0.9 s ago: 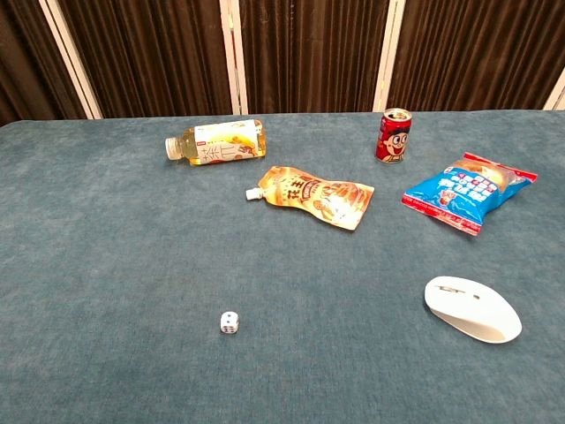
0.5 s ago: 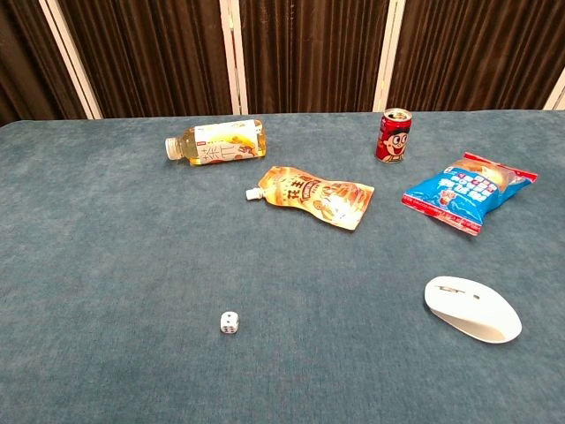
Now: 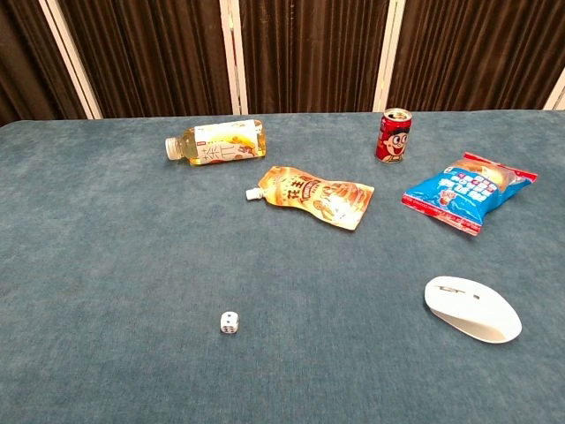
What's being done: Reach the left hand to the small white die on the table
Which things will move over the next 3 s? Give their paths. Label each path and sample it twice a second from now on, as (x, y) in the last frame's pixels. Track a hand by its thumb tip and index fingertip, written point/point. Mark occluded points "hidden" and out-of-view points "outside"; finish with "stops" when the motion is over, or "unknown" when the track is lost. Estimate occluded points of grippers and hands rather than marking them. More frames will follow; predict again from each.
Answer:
small white die: (230, 322) (230, 322) (230, 322) (230, 322) (230, 323) (217, 322) (194, 323)
left robot hand: outside (59, 252)/(147, 213) (133, 300)/(217, 275) (157, 322)/(235, 299) (166, 341)/(243, 317) (148, 341)/(230, 314) (114, 337)/(197, 309)

